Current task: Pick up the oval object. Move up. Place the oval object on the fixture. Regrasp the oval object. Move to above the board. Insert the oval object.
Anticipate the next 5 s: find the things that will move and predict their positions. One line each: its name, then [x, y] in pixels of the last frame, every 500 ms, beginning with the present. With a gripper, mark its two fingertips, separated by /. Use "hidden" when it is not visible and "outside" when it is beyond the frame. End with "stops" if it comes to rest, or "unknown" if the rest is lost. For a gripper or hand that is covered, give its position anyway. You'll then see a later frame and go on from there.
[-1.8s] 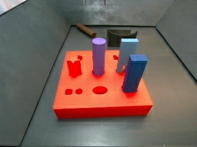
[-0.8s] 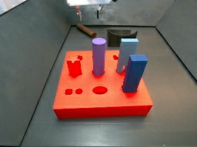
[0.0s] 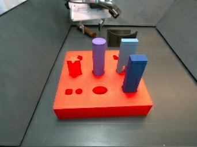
brown oval peg: [86, 30] [86, 30] [87, 30] [87, 29] [88, 28] [88, 20] [88, 11] hidden hidden [101, 2] [112, 4]
gripper: [99, 31]/[85, 33] [98, 33]/[84, 35] [94, 34]/[87, 35] [93, 34]/[87, 35] [94, 31]/[87, 32] [94, 23]/[87, 25] [94, 15]/[87, 16] [94, 3]/[86, 4] [97, 0]/[88, 1] [108, 6]/[99, 6] [119, 9]/[110, 9]

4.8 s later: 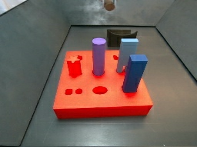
brown oval peg: [109, 4] [116, 4] [123, 4] [124, 6] [123, 8] [122, 15] [122, 28] [121, 33] stops
gripper: [115, 8]/[105, 8] [125, 9]/[115, 10] [132, 7]/[121, 7] [132, 6]/[122, 7] [132, 6]/[122, 6] [130, 15]/[120, 15] [128, 30]/[119, 30] [136, 23]/[115, 23] [140, 5]/[117, 5] [130, 5]/[107, 4] [118, 4]/[95, 4]

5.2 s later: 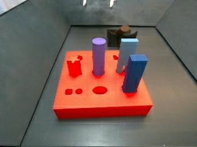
gripper: [110, 10]/[88, 9] [106, 32]/[87, 28] [105, 35]/[90, 26] [103, 36]/[93, 23] [101, 36]/[97, 19] [97, 36]/[99, 16] [96, 36]/[98, 16] [96, 35]/[97, 15] [105, 35]/[105, 15] [113, 36]/[113, 15] [119, 36]/[119, 16]

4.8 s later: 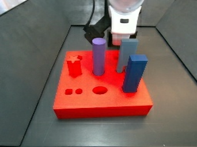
brown oval peg: hidden [121, 33] [121, 28] hidden hidden hidden [89, 0] [82, 1] [84, 5] [91, 7] [91, 9]
gripper: [117, 36]/[117, 16] [121, 36]/[122, 16] [121, 24]/[122, 14] [115, 1]/outside outside outside outside outside outside outside outside

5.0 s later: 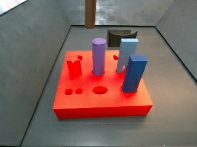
brown oval peg: [91, 9] [94, 9] [97, 9] [100, 9] [100, 24] [100, 38] [107, 51] [107, 58] [105, 62] [104, 64] [102, 65]
gripper: outside outside outside outside outside [105, 30]/[109, 22] [115, 46]/[118, 37] [109, 49]/[113, 40] [108, 54]/[111, 45] [107, 56]/[110, 46] [105, 56]/[108, 46]

